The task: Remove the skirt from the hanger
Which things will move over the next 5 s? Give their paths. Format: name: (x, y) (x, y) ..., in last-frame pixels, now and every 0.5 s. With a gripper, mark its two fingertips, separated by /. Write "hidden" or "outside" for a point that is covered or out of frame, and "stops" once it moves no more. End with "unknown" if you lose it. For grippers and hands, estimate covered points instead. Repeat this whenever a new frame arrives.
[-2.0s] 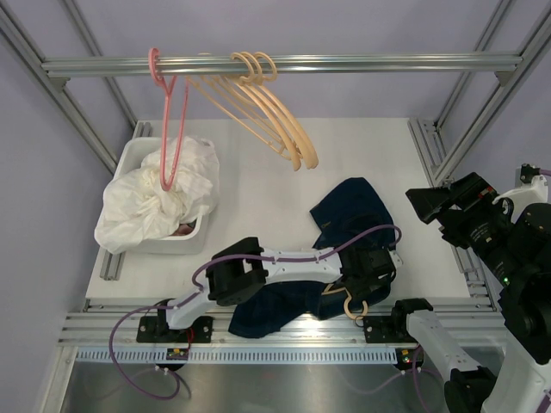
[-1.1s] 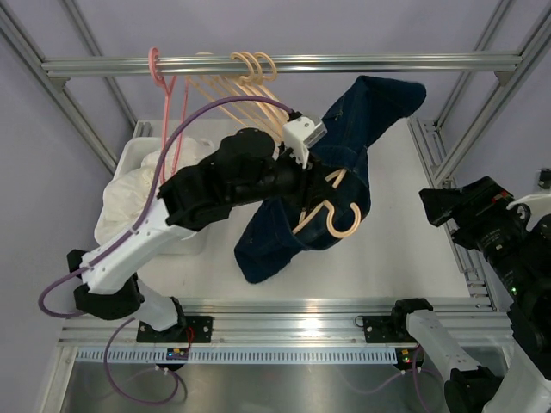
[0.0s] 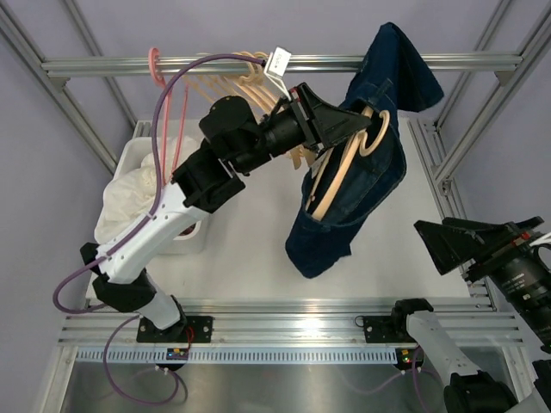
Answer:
dark blue denim skirt: (362, 151) (375, 163) (381, 171) (387, 177) (375, 188) (347, 203) (323, 218) (327, 242) (329, 259) (329, 264) (330, 268)
beige plastic hanger: (349, 155) (377, 166) (388, 174) (396, 181) (386, 187) (359, 191) (337, 201) (335, 225) (334, 241) (334, 244) (334, 246)
robot's left gripper: (363, 120)/(369, 120) (387, 131)/(394, 128) (394, 135)/(402, 132) (409, 135)/(417, 131) (392, 163)/(411, 160) (320, 214)/(332, 252) (339, 184)/(345, 237) (342, 198)/(345, 235) (323, 195)/(327, 222) (350, 201)/(353, 220) (352, 206)/(355, 224)
robot's right gripper: (419, 217)/(445, 214) (395, 211)/(412, 204) (383, 191)/(399, 194) (377, 177)/(389, 180) (389, 198)/(391, 199) (364, 213)/(366, 213) (326, 211)/(327, 212) (322, 234)/(323, 234) (335, 260)/(336, 260) stops

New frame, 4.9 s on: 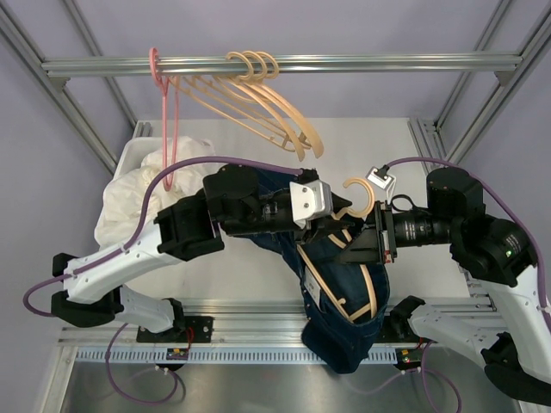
dark blue denim skirt: (329, 267) (336, 277) (344, 287) (345, 271) (304, 246) (275, 239) (268, 242) (264, 244) (275, 240) (287, 263) (288, 289)
beige plastic hanger: (334, 246) (336, 249) (341, 247) (330, 221) (299, 208) (278, 209) (270, 213) (267, 214) (271, 194) (312, 189) (311, 232)
robot's left gripper: (352, 207)/(355, 224) (359, 198)/(365, 216) (360, 200)/(362, 205) (342, 182)/(345, 186) (294, 173)/(296, 176) (262, 177)/(264, 179) (252, 183)/(254, 186) (249, 183)/(250, 185) (229, 174)/(231, 176) (243, 168)/(244, 170) (259, 207)/(260, 210)
robot's right gripper: (336, 260)/(337, 259) (335, 258)/(336, 257) (337, 254)/(345, 251) (384, 219)/(406, 212) (394, 221)/(423, 215) (367, 228)/(391, 216) (355, 229)/(372, 215) (356, 239)/(361, 234) (386, 216)/(386, 216) (351, 223)/(351, 223) (375, 200)/(410, 203)

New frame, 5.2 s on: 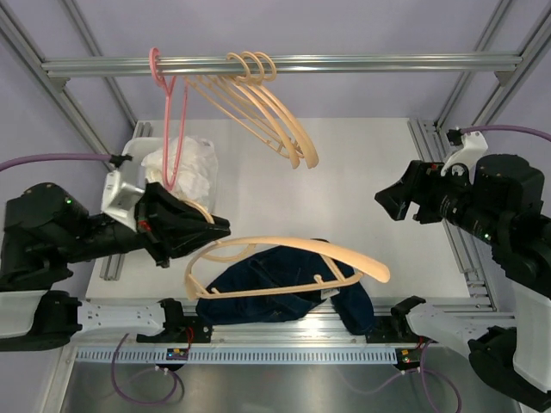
dark blue denim skirt: (288, 289) (288, 289) (288, 289) (288, 289) (288, 289) (288, 289) (288, 289) (288, 289) (288, 289) (289, 283) (290, 264)
beige plastic hanger: (280, 262) (281, 289) (290, 278) (318, 250) (368, 212) (457, 157) (418, 182) (395, 167) (381, 137) (373, 118) (373, 117)
robot's left gripper: (234, 226)/(234, 229) (284, 257)/(285, 259) (286, 245)/(286, 248) (288, 221)/(293, 238) (194, 151)/(216, 191) (276, 247)/(301, 270) (302, 253)/(327, 274) (309, 247)/(332, 266) (315, 258)/(323, 265) (315, 265)/(315, 265) (308, 233)/(309, 234)
robot's right gripper: (376, 194)/(406, 192) (331, 235)/(342, 224) (332, 289)/(336, 274) (324, 285)/(326, 281) (385, 237)/(389, 234) (455, 188)/(459, 189) (410, 218)/(415, 218) (385, 204)/(391, 203) (365, 159)/(371, 159) (366, 134)/(372, 135) (359, 148)/(364, 148)

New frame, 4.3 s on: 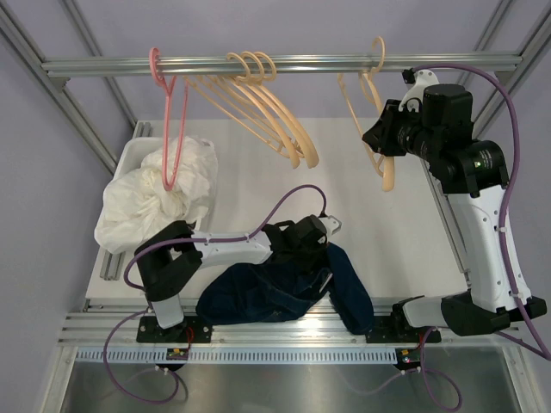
dark blue denim skirt: (288, 289) (290, 270) (291, 252) (280, 236) (262, 206) (243, 188) (226, 190) (222, 182) (226, 173) (248, 166) (262, 170)
beige plastic hanger: (373, 118) (373, 117) (373, 116) (370, 112) (366, 112) (362, 112) stops
robot's left gripper: (315, 265)/(316, 266) (309, 250)/(310, 251) (298, 212)/(298, 213) (281, 207)/(282, 207) (253, 147)/(254, 148) (212, 138)/(213, 138) (184, 121)/(184, 121) (220, 129)/(220, 129) (243, 129)/(244, 130) (219, 143)/(239, 174) (232, 181)/(255, 215)
robot's right gripper: (366, 137)/(371, 137) (359, 149)/(364, 149) (354, 152)/(372, 153) (357, 144)/(388, 145) (388, 142)/(424, 141) (356, 175)/(374, 164) (287, 221)/(303, 198) (233, 229)/(255, 198) (216, 186)/(234, 166) (256, 171)/(258, 169) (285, 171)/(287, 169)

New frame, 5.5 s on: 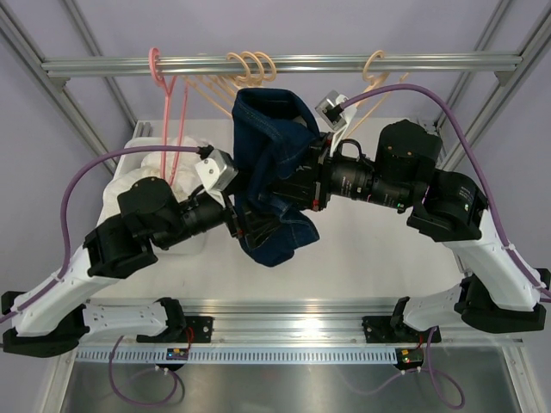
dark blue denim skirt: (274, 175) (267, 176) (223, 170) (150, 130) (123, 59) (78, 75) (69, 126) (111, 165) (144, 176) (153, 180) (152, 182)
robot's left gripper: (268, 180)/(291, 215) (282, 184)/(297, 210) (245, 170)/(256, 179) (173, 123)/(189, 131) (156, 31)/(180, 41) outside (50, 60)/(70, 54) (123, 129)/(135, 124) (177, 157)/(185, 151) (186, 175)/(191, 168) (177, 179)/(192, 159)
robot's right gripper: (268, 184)/(269, 183) (254, 191)/(255, 189) (274, 175)/(289, 158) (378, 145)/(393, 134) (354, 155)/(377, 143) (341, 167)/(367, 154) (333, 177)/(361, 161) (380, 186)/(402, 170) (392, 189)/(412, 173) (399, 190)/(417, 175) (390, 192)/(410, 178)

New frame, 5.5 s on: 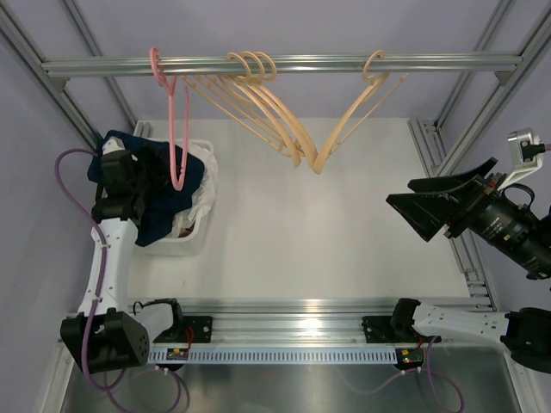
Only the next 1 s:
robot's left gripper: (154, 186)/(175, 165) (115, 187)/(141, 162) (104, 158)/(133, 136)
robot's right gripper: (386, 193)/(407, 180) (343, 207)/(374, 197) (318, 226)/(351, 215)

